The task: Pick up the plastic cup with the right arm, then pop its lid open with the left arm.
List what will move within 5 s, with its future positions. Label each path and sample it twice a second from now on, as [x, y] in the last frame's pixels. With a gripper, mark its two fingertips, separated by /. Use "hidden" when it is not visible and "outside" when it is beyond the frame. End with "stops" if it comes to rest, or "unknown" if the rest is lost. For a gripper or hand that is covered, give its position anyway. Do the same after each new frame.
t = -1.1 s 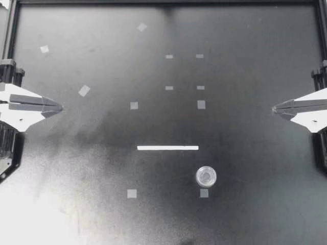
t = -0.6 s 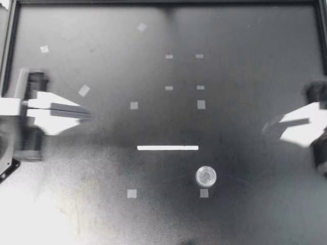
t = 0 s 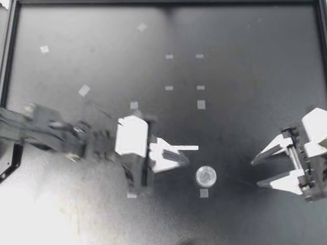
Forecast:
clear plastic cup: [206, 177] [206, 177] [206, 177] [206, 177] [206, 177] [207, 177] [207, 177] [206, 179] [205, 179] [203, 173] [196, 162]
clear round plastic lid: [206, 176] [206, 176] [206, 176] [206, 176] [206, 176] [206, 176] [204, 177] [200, 179] [199, 179] [198, 172] [194, 160]
robot's left gripper: [180, 156]/[180, 156] [186, 167]/[186, 167] [187, 169]/[187, 169] [193, 173]/[193, 173] [195, 174]/[195, 174] [197, 175]/[197, 175] [196, 176]/[196, 176] [195, 176]/[195, 176] [192, 175]/[192, 175] [168, 152]/[168, 158] [176, 160]/[170, 156]
robot's right gripper: [264, 185]/[255, 156] [242, 191]/[238, 162] [225, 190]/[223, 163] [218, 187]/[217, 160] [213, 189]/[212, 161] [213, 188]/[212, 161] [209, 190]/[209, 163] [209, 189]/[209, 165] [209, 185]/[209, 174] [213, 172]/[211, 158] [199, 161]/[198, 146]

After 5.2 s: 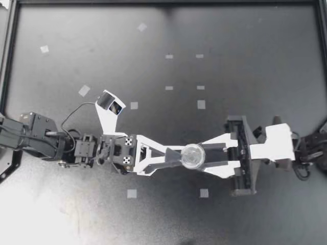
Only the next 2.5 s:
clear plastic cup: [193, 158] [200, 158] [209, 148] [207, 149] stops
clear round plastic lid: [193, 156] [229, 139] [154, 124] stops
robot's left gripper: [177, 160]/[171, 156] [178, 153]/[169, 153] [165, 135]/[163, 168] [161, 140]/[157, 177] stops
robot's right gripper: [196, 164]/[195, 149] [199, 166]/[198, 153] [206, 159]/[204, 145] [204, 160]/[202, 146] stops

